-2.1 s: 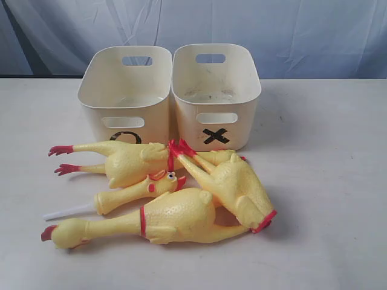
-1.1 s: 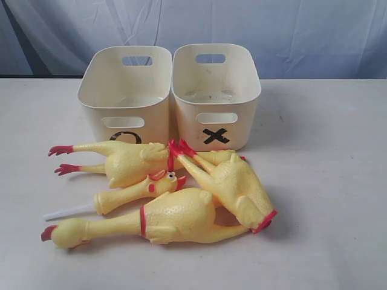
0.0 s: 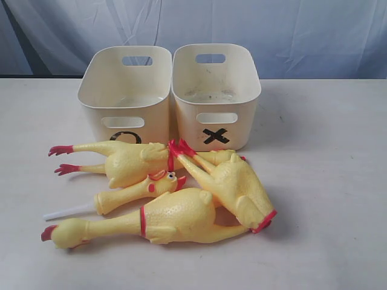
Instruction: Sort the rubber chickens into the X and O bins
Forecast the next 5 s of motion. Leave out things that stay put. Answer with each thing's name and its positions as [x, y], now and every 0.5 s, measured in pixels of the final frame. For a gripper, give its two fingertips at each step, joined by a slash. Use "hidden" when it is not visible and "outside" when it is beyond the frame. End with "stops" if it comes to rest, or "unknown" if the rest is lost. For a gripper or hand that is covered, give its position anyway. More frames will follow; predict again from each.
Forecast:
robot's right gripper: outside outside outside outside [340, 161]/[341, 161] [298, 116]/[299, 115] [261, 135]/[301, 107] [244, 164]/[282, 145] [228, 167]/[266, 158] [223, 164]/[266, 157] [217, 174]/[268, 166]

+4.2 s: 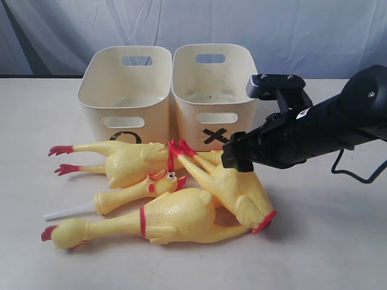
headless rubber chicken: [232, 186] [232, 186] [232, 186] [232, 186] [231, 186] [230, 188] [227, 169] [227, 126] [237, 92] [235, 50] [235, 46]
robot's right gripper: [225, 165]/[264, 158] [218, 165]/[270, 157] [217, 180]/[268, 173] [212, 178]/[262, 174] [220, 177]/[252, 176] [222, 180]/[249, 179] [218, 161]/[244, 160] [223, 112]/[250, 115] [230, 85]/[256, 94] [233, 29]/[258, 41] [233, 35]/[258, 43]

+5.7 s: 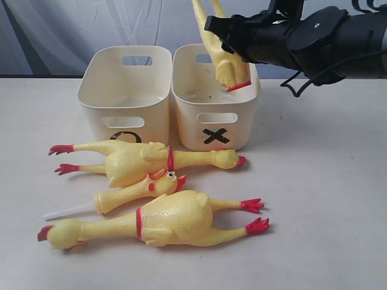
headless rubber chicken: [226, 43] [221, 51] [219, 68] [220, 92] [220, 98] stops
robot's right gripper: [222, 36]/[245, 42] [219, 43]/[241, 48] [216, 47]/[237, 52] [213, 46]/[239, 52] [208, 41]/[235, 48] [180, 80]/[207, 75] [195, 150]/[215, 134] [199, 162]/[212, 155] [213, 159]/[213, 159] [244, 176]/[244, 176] [257, 183]/[257, 183]

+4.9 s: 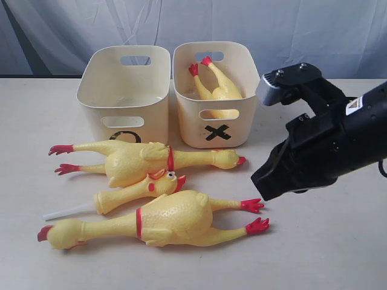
robot's left gripper: outside outside [83, 140]/[98, 158] [111, 175]/[130, 206] [106, 206]/[116, 243] [116, 216]/[121, 248] [122, 219]/[124, 254] [126, 211]/[123, 247] [130, 212]/[127, 245] [130, 214]/[127, 247] [130, 215]/[127, 245]
robot's right gripper: [256, 184]/[256, 184] [259, 174]/[259, 174] [269, 185]/[269, 185] [269, 181]/[269, 181] stops

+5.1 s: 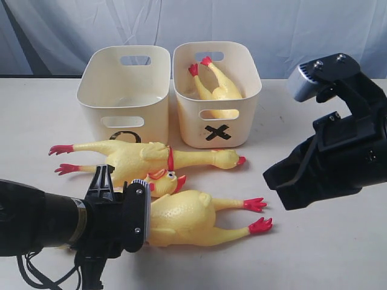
whole rubber chicken: [160, 222] [162, 225] [163, 213] [152, 177] [146, 122] [120, 50] [103, 11] [114, 8] [132, 33] [138, 45] [146, 58]
robot's left gripper: [130, 216]/[128, 245] [129, 223]/[127, 249] [129, 222]/[129, 238] [107, 192]/[112, 208] [108, 155]/[116, 170] [98, 62]/[111, 70] [84, 4]/[98, 7] [110, 21]/[122, 24] [125, 58]/[135, 62] [126, 71]/[136, 75] [122, 67]/[140, 75]

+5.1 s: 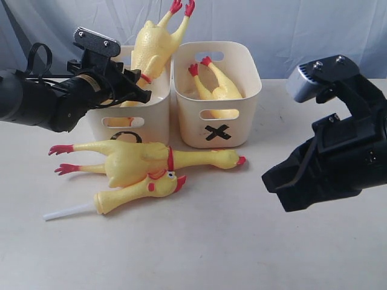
rubber chicken head with white tube: [128, 194] [128, 194] [128, 194] [128, 194] [128, 194] [128, 194] [128, 194] [128, 194] [129, 196] [132, 204] [135, 206]
robot's left gripper: [122, 67]/[140, 75] [120, 54]/[138, 61] [107, 33]/[127, 43] [68, 27]/[82, 35] [80, 159]/[85, 188] [91, 187]/[94, 217] [99, 184]/[103, 212] [102, 192]/[106, 220] [102, 192]/[106, 213] [105, 211]/[107, 232] [111, 200]/[115, 221]
robot's right gripper: [265, 184]/[265, 184] [265, 182]/[265, 182] [265, 180]/[265, 180] [266, 184]/[266, 184] [268, 194]/[268, 194] stops

